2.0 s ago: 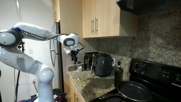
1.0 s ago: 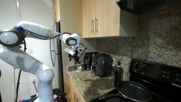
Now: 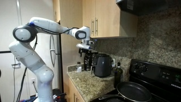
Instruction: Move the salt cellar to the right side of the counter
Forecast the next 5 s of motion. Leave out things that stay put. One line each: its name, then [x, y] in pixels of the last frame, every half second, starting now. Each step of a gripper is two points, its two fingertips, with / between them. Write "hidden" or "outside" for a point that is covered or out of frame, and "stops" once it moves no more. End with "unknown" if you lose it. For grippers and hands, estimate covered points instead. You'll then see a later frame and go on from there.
white salt cellar with black cap: [79, 67] [79, 67] [79, 67] [79, 67] [79, 67] [79, 67] [79, 67] [79, 67] [80, 66] [81, 66] [83, 62]
gripper: [88, 58]/[82, 57] [75, 65]/[69, 63] [73, 65]/[67, 64] [74, 61]/[69, 61] [78, 60]/[73, 61] [80, 59]/[76, 60] [82, 62]/[77, 62] [82, 63]/[78, 63] [82, 63]/[78, 63] [82, 63]/[79, 63] [84, 57]/[81, 57]

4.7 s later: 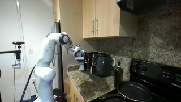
white salt cellar with black cap: [81, 65] [84, 59] [88, 58] [92, 57] [96, 58] [102, 61] [105, 66] [104, 73] [104, 80] [105, 85] [106, 84]
gripper: [83, 61]/[80, 61] [87, 55]/[83, 55] [86, 53]/[83, 53] [95, 50]/[92, 50] [96, 52]/[94, 51] [106, 55]/[104, 55] [108, 56]/[106, 56] [106, 71]/[105, 69] [106, 74]/[105, 71] [108, 80]/[108, 78] [107, 78]/[106, 75]

